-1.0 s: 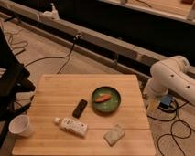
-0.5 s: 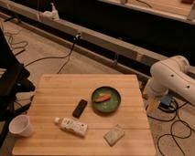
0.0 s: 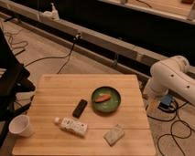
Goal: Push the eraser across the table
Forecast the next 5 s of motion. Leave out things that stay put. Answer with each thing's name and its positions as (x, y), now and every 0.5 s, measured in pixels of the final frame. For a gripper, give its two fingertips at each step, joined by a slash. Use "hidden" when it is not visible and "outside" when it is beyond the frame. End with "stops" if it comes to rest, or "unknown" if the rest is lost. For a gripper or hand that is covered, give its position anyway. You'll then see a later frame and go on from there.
robot's right gripper: (151, 111)/(146, 93) (151, 111)/(146, 93) (148, 106)/(146, 96) (139, 97)/(139, 95) (115, 96)/(114, 94) (105, 97)/(105, 96) (107, 99)/(107, 98) (101, 102)/(100, 101) (95, 106)/(94, 105) (89, 111)/(89, 110) (89, 114)/(88, 113)

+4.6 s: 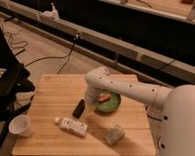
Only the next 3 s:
black eraser: (80, 109) (80, 109) (79, 108) (74, 106) (70, 104) (65, 101) (61, 99)
robot's right gripper: (89, 112)/(88, 111) (88, 115)/(88, 114) (85, 114)/(85, 113) (79, 113)/(78, 112) (70, 108)/(70, 107) (64, 105)/(63, 105) (57, 101)/(57, 100)

